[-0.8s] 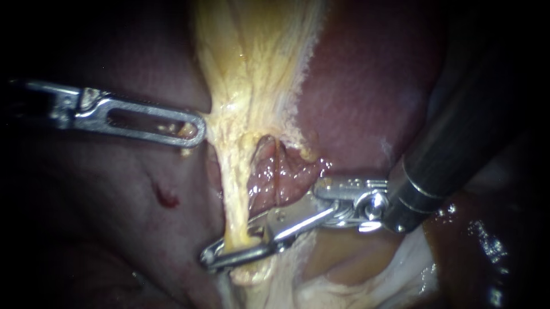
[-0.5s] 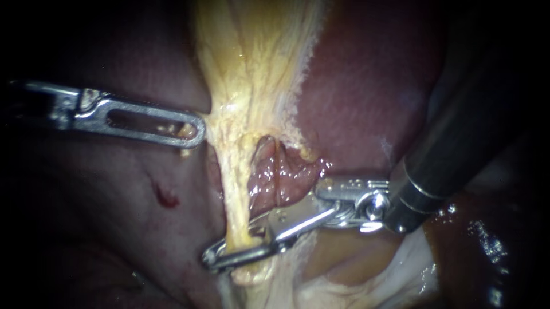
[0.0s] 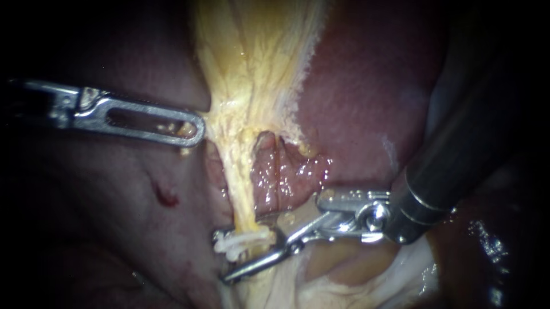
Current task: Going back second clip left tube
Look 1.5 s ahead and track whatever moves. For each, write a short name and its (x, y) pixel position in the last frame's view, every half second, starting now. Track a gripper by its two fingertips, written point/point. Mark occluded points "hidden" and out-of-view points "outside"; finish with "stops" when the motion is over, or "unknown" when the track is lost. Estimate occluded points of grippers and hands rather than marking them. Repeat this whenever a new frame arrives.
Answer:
white surgical clip: (243, 239) (242, 218) (244, 218) (246, 219)
left gripper: (205, 128)/(202, 133) (205, 127)/(202, 132) (215, 133)/(212, 138) (225, 138)/(222, 144)
right gripper: (216, 234)/(224, 280) (224, 203)/(229, 249) (270, 181)/(274, 232) (316, 160)/(320, 216)

